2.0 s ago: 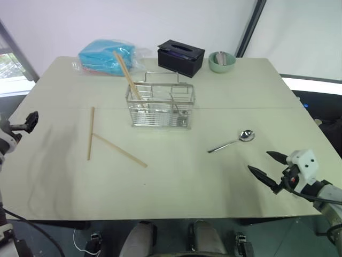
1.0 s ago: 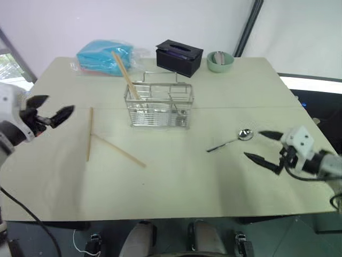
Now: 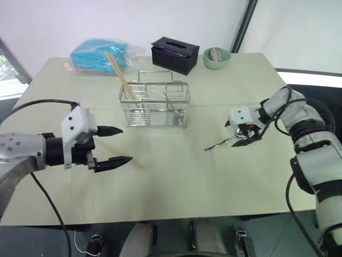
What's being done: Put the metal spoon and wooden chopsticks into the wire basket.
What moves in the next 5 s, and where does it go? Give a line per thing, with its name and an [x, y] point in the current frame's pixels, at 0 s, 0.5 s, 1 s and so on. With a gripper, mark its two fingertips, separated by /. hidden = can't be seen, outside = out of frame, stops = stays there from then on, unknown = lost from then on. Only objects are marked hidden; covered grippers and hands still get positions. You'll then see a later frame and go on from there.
metal spoon: [229, 140] [228, 139] [207, 106] [187, 73] [170, 50] [172, 104] [172, 105] [172, 105] [173, 105] stops
wooden chopstick: hidden hidden hidden hidden [85, 135] [85, 135] [86, 134] [86, 134] [88, 134] [84, 131] [66, 107]
left gripper: [133, 158]/[123, 131] [134, 151]/[121, 124] [133, 139]/[120, 113] [132, 127]/[119, 102] [131, 116]/[118, 93] [128, 113]/[111, 89] [103, 74]/[79, 59] [80, 101]/[74, 100] [97, 121]/[83, 120] [86, 121]/[82, 120] [65, 93]/[61, 92]
right gripper: [231, 146]/[225, 126] [227, 142]/[225, 135] [206, 111]/[206, 106] [186, 80]/[187, 76] [169, 58]/[172, 56] [162, 76]/[175, 70] [184, 39]/[205, 23] [194, 132]/[201, 103] [197, 132]/[208, 107] [198, 131]/[210, 107] [199, 129]/[211, 106]

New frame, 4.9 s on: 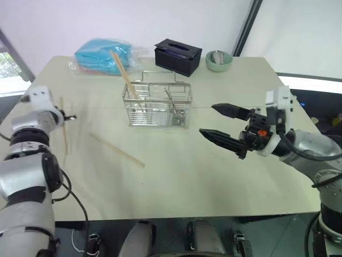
metal spoon: [174, 105] [181, 105] [178, 105] [176, 105] stops
wooden chopstick: [64, 126] [74, 31] [121, 39] [140, 49] [144, 74] stops
wooden chopstick: [117, 150] [123, 148] [120, 149] [120, 149] [120, 149] [119, 150] [119, 150] [119, 150] [117, 152] [134, 91] [141, 43]
left gripper: [65, 114]/[61, 114] [63, 10]/[59, 8] [119, 21]/[116, 20] [141, 33]/[138, 33] [150, 32]/[125, 33] [130, 102]/[123, 84] [129, 151]/[134, 127] [133, 168]/[141, 151] [135, 165]/[139, 158] [153, 73]/[152, 70] [149, 9]/[147, 6]
right gripper: [199, 130]/[211, 106] [199, 126]/[212, 104] [204, 125]/[219, 106] [207, 120]/[224, 101] [208, 116]/[224, 98] [207, 117]/[222, 99] [209, 119]/[225, 102] [212, 120]/[229, 104] [213, 120]/[231, 103] [211, 118]/[228, 101] [210, 118]/[226, 102]

